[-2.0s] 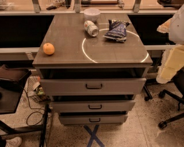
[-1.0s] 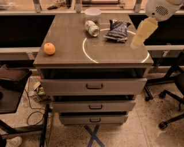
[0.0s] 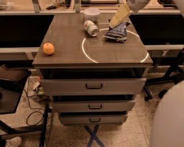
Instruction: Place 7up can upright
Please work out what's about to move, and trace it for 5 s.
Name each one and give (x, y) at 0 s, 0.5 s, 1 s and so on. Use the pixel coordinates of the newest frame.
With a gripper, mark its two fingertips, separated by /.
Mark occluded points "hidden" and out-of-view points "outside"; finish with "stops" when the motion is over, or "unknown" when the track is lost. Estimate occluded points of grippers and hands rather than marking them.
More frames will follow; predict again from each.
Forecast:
robot gripper with yellow fingers: (111, 27)/(136, 10) (102, 25)/(137, 12) (98, 25)/(134, 14) (91, 23)/(124, 14) (84, 20)/(116, 12) (81, 19)/(112, 11) (76, 20)/(108, 11) (74, 22)/(105, 14) (73, 24)/(104, 17) (73, 27)/(104, 19) (74, 30)/(104, 22)

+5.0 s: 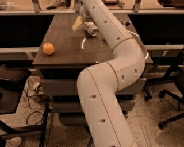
robot gripper with yellow fingers: (74, 30)/(104, 22) (76, 33)/(106, 25) (77, 34)/(106, 26) (77, 30)/(106, 22) (77, 22)/(107, 17) (77, 25)/(106, 19) (76, 27)/(105, 21) (78, 31)/(104, 22) (78, 33)/(103, 22) (78, 26)/(106, 18) (79, 18)/(109, 13)

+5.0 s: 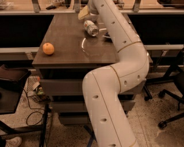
silver 7up can: (91, 28) (91, 28) (91, 28) (91, 28) (91, 28) (91, 29) (91, 29) (91, 29) (91, 28) (92, 27) (94, 24)
robot gripper with yellow fingers: (79, 18)/(109, 13) (79, 15)/(109, 12) (79, 15)/(108, 13) (78, 25)/(105, 22) (80, 28)/(101, 25) (83, 28)/(98, 25) (84, 28)/(96, 26) (84, 28)/(96, 26) (84, 27)/(96, 25) (84, 25)/(97, 23) (86, 22)/(99, 20)

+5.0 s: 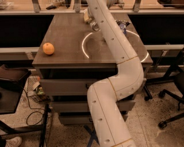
silver 7up can: (94, 24) (96, 21) (98, 18) (100, 15) (101, 12) (101, 11) (102, 8) hidden hidden hidden hidden
robot gripper with yellow fingers: (86, 22)/(99, 20) (87, 18)/(101, 16) (88, 15)/(103, 13) (90, 11)/(104, 9) (91, 9)/(106, 6) (91, 8)/(106, 5) (92, 6)/(106, 3) outside outside outside outside

